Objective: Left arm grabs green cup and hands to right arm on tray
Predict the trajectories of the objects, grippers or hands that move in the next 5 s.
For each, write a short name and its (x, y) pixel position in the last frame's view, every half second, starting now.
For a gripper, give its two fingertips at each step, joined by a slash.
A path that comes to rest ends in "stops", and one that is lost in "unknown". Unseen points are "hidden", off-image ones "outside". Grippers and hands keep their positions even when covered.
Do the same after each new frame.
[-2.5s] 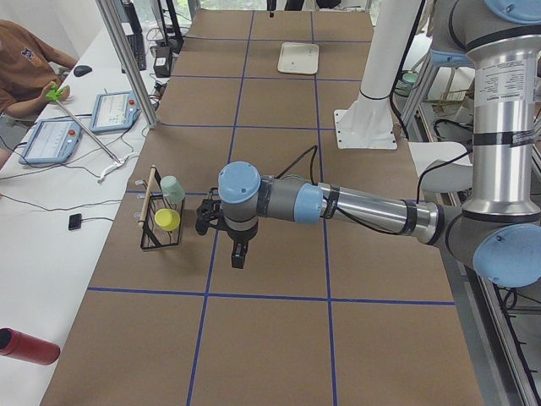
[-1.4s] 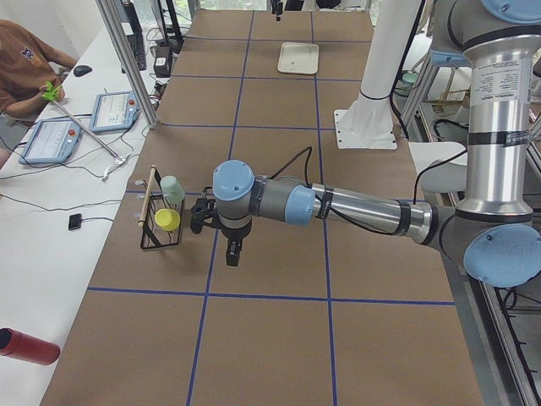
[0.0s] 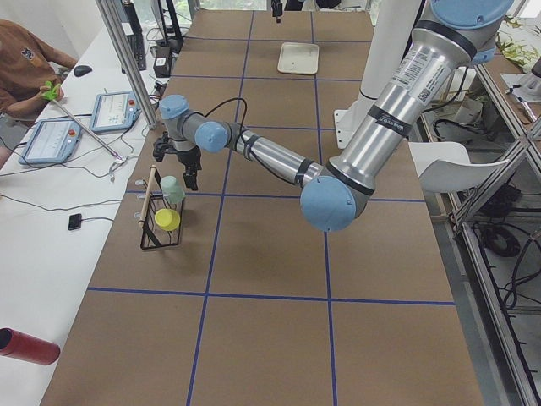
pale green cup: (172, 189) (172, 189) (172, 189) (172, 189) (172, 189) (172, 189) (172, 176) (172, 150) (172, 132) hidden hidden
robot's left gripper: (195, 190)/(199, 171) (186, 191)/(190, 174) (178, 194)/(183, 177) (173, 194)/(179, 178) (171, 192)/(176, 177) (168, 192)/(173, 178) (161, 190)/(166, 178) (156, 168)/(160, 155) (177, 121)/(179, 106) (222, 90)/(220, 75) (233, 78)/(230, 63)
robot's right gripper: (277, 22)/(273, 16) (277, 23)/(273, 17) (277, 23)/(273, 18) (277, 24)/(273, 18) (276, 24)/(272, 19) (276, 24)/(272, 19) (276, 24)/(272, 19) (276, 24)/(272, 19) (272, 26)/(267, 20) (262, 33)/(258, 28) (255, 36)/(253, 33)

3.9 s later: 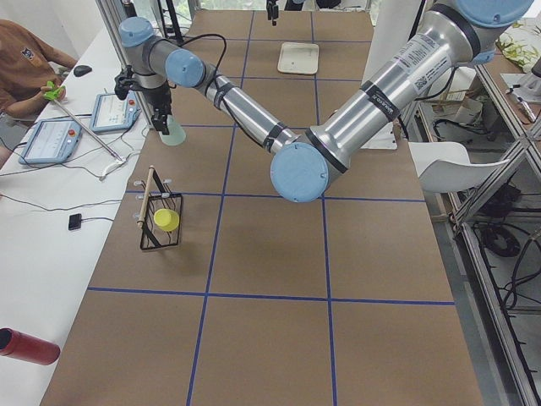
pale green cup: (172, 132) hidden hidden hidden hidden (244, 60) (244, 52) (247, 48) (257, 44) (262, 35) (266, 25)
robot's left gripper: (166, 135)/(169, 121) (211, 97)/(210, 83) (232, 80)/(229, 65) (233, 75)/(230, 60) (240, 72)/(235, 56) (244, 70)/(237, 55) (246, 62)/(234, 50) (254, 59)/(240, 50) (264, 55)/(249, 47) (268, 42)/(253, 35) (273, 33)/(258, 26)
robot's right gripper: (273, 25)/(269, 19) (265, 31)/(260, 25) (255, 36)/(253, 32) (256, 37)/(256, 36) (255, 39)/(257, 44) (252, 37)/(255, 46) (254, 35)/(256, 47) (255, 30)/(256, 45) (257, 24)/(258, 43) (262, 28)/(262, 48) (264, 29)/(265, 49)

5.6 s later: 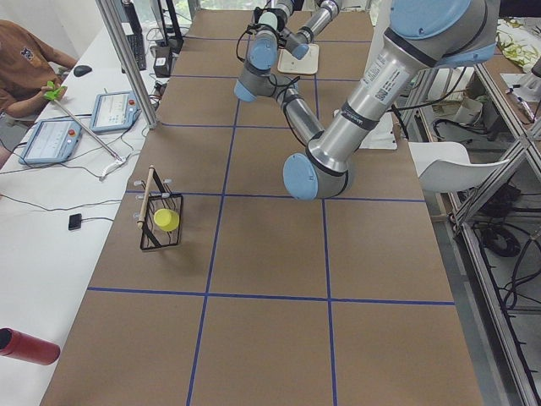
pale green cup: (267, 23) (268, 23) (268, 23) (267, 22) (264, 23) (259, 25) (258, 29) (256, 30) (253, 26) (251, 32) (256, 36)
robot's left gripper: (275, 32)/(260, 26) (275, 33)/(260, 27) (275, 33)/(260, 27) (278, 32)/(257, 24) (277, 36)/(255, 27) (266, 51)/(244, 38) (247, 74)/(230, 55) (228, 95)/(213, 73) (215, 111)/(202, 88) (209, 131)/(197, 107) (201, 153)/(193, 129)
robot's right gripper: (267, 31)/(267, 43) (267, 35)/(267, 38) (267, 35)/(267, 35) (267, 33)/(267, 34) (263, 30)/(263, 31) (257, 35)/(257, 35) (257, 40)/(257, 40) (259, 27)/(260, 28) (254, 23)/(254, 23) (250, 27)/(250, 27) (252, 31)/(252, 31)

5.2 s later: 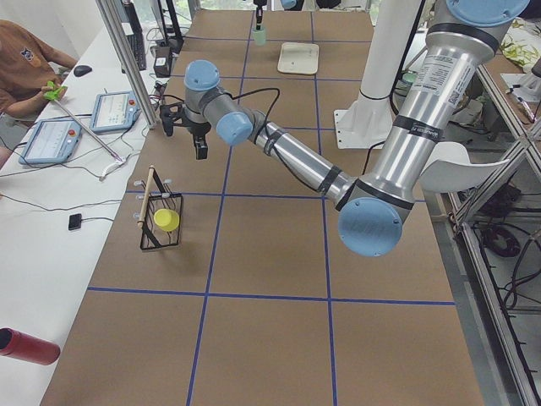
pale green cup: (259, 36) (279, 36) (292, 40) (297, 45) (297, 47) stops
robot's left gripper: (199, 159)/(195, 136) (211, 176)/(212, 154) (218, 179)/(219, 158) (218, 179)/(219, 157) (218, 179)/(219, 157) (218, 178)/(220, 157) (219, 178)/(220, 156) (220, 183)/(224, 162) (227, 211)/(234, 189) (228, 225)/(237, 202) (232, 228)/(241, 204)
robot's right gripper: (260, 28)/(260, 27) (280, 26)/(279, 26) (291, 35)/(291, 35) (293, 40)/(293, 40) (292, 42)/(292, 41) (292, 43)/(291, 42) (292, 43)/(289, 40) (282, 28)/(277, 21) (266, 13)/(264, 7) (260, 10)/(260, 3) (261, 9)/(261, 2)

